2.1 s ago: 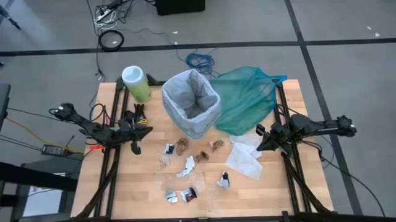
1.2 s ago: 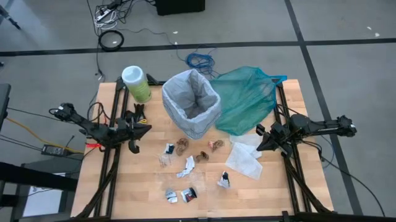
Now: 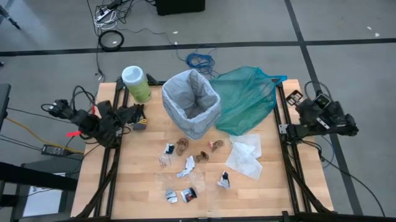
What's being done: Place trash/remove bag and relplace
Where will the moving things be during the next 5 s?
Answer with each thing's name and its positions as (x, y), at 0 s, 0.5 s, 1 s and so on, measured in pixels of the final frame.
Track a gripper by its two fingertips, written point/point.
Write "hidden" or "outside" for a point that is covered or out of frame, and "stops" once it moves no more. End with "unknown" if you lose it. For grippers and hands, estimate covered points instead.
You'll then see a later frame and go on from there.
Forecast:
small blue and white wrapper: (169, 149) hidden hidden hidden hidden (170, 148) (173, 148) (177, 147) (180, 147) (183, 109) (189, 100)
robot's left gripper: (138, 106)/(138, 107) (159, 126)/(159, 127) (164, 150)/(165, 152) (171, 138)/(173, 143) (170, 143)/(173, 147) (167, 145)/(170, 148) (170, 145)/(173, 149) (174, 153)/(174, 153) (178, 147)/(179, 147) (182, 109)/(182, 109) (185, 89)/(186, 92)
robot's right gripper: (304, 105)/(304, 105) (267, 112)/(266, 112) (256, 128)/(255, 123) (256, 130)/(255, 123) (256, 130)/(255, 124) (255, 131)/(255, 124) (252, 132)/(252, 125) (250, 132)/(250, 126) (249, 131)/(250, 125) stops

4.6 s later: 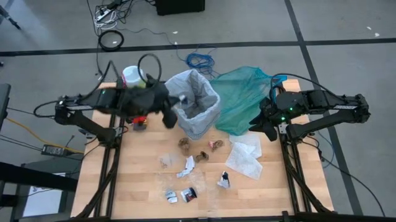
crumpled clear plastic: (166, 160) (166, 160) (166, 160) (166, 160) (166, 160) (166, 160) (167, 160) (171, 161) (176, 164) (181, 152) (186, 120)
clear printed wrapper: (165, 161) (165, 161) (165, 161) (165, 161) (165, 161) (165, 161) (165, 161) (167, 163) (171, 166) stops
robot's left gripper: (181, 98)/(181, 98) (187, 92)/(189, 96) (168, 119)/(170, 124) (166, 150)/(167, 156) (160, 157)/(162, 162) (161, 154)/(163, 159) (162, 153)/(164, 157) (164, 159)/(165, 160) (170, 166)/(170, 166) (175, 168)/(175, 168) (179, 102)/(179, 102)
robot's right gripper: (249, 130)/(250, 124) (248, 128)/(248, 123) (248, 128)/(248, 123) (247, 128)/(248, 122) (247, 128)/(248, 122) (244, 131)/(245, 125) (243, 133)/(244, 128) (242, 133)/(243, 127) (239, 132)/(240, 127) (235, 145)/(235, 139) (233, 145)/(232, 138)

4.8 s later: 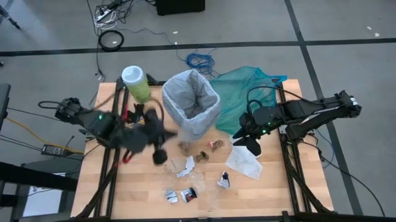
crumpled clear plastic: (185, 134) (186, 97) hidden hidden hidden hidden hidden hidden hidden hidden hidden
clear printed wrapper: (172, 166) (172, 166) (172, 166) (172, 166) (172, 166) (174, 166) (181, 165) (185, 161) (189, 150) (191, 122) (193, 92)
robot's left gripper: (178, 131)/(178, 131) (179, 89)/(180, 90) (185, 96)/(188, 101) (175, 149)/(176, 155) (176, 161)/(177, 166) (176, 159)/(177, 164) (179, 164)/(180, 168) (181, 166)/(181, 167) (194, 164)/(194, 164) (191, 112)/(192, 113) (188, 83)/(189, 84)

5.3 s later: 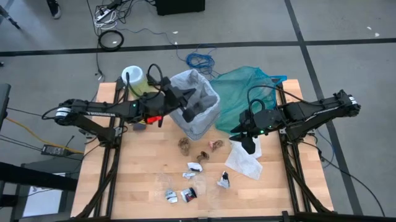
crumpled brown paper: (184, 146) (184, 146) (184, 146) (184, 146) (184, 146) (184, 146) (184, 146) (188, 149) (192, 153) (194, 148) (194, 122)
robot's left gripper: (196, 89)/(196, 90) (199, 96)/(200, 97) (199, 93)/(201, 97) (183, 118)/(184, 122) (175, 142)/(178, 145) (179, 145)/(182, 148) (181, 138)/(184, 141) (187, 146)/(190, 149) (191, 153)/(191, 154) (197, 142)/(197, 142) (197, 108)/(197, 109)

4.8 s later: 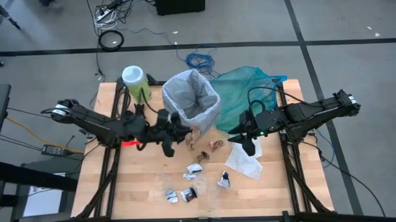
crumpled brown paper: (192, 137) (196, 99) (196, 96) (193, 103) (192, 109) (192, 113) stops
robot's left gripper: (197, 129)/(197, 129) (195, 91)/(195, 91) (194, 87)/(196, 89) (191, 94)/(193, 99) (184, 83)/(186, 89) (187, 92)/(189, 98) (171, 99)/(171, 105) (156, 112)/(157, 118) (156, 115)/(158, 121) (158, 119)/(160, 124) (158, 121)/(160, 126)
robot's right gripper: (228, 140)/(228, 134) (227, 140)/(228, 133) (226, 140)/(227, 134) (227, 143)/(227, 136) (227, 143)/(227, 136) (226, 143)/(226, 136) (220, 154)/(220, 147) (217, 151)/(216, 144) (221, 150)/(221, 143) (218, 148)/(218, 142) (211, 145)/(211, 139)

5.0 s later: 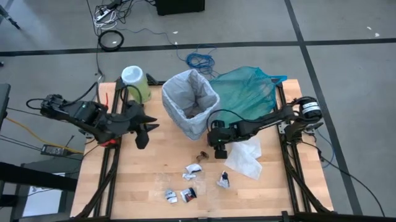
pink and brown wrapper: hidden (214, 142) (206, 108) (200, 106) (196, 112) stops
small white tissue: (246, 145) (246, 145) (246, 145) (246, 145) (246, 145) (246, 145) (245, 145) (242, 147) (235, 147) (237, 143) (237, 150)
large white tissue: (244, 161) (244, 161) (244, 161) (244, 161) (244, 161) (244, 161) (244, 161) (243, 162) (240, 158) (244, 159) (243, 185)
robot's left gripper: (158, 121)/(160, 126) (160, 124)/(162, 129) (162, 127)/(164, 131) (164, 127)/(166, 131) (164, 129)/(166, 134) (163, 132)/(165, 137) (164, 132)/(165, 137) (164, 132)/(165, 137) (164, 131)/(165, 136) (165, 133)/(167, 137) (171, 137)/(172, 142)
robot's right gripper: (211, 145)/(211, 139) (216, 147)/(216, 147) (208, 118)/(208, 117) (195, 94)/(195, 92) (211, 109)/(212, 96) (240, 142)/(242, 132) (241, 157)/(245, 149) (244, 159)/(245, 156) (236, 150)/(236, 150) (242, 155)/(243, 153) (243, 168)/(244, 155)

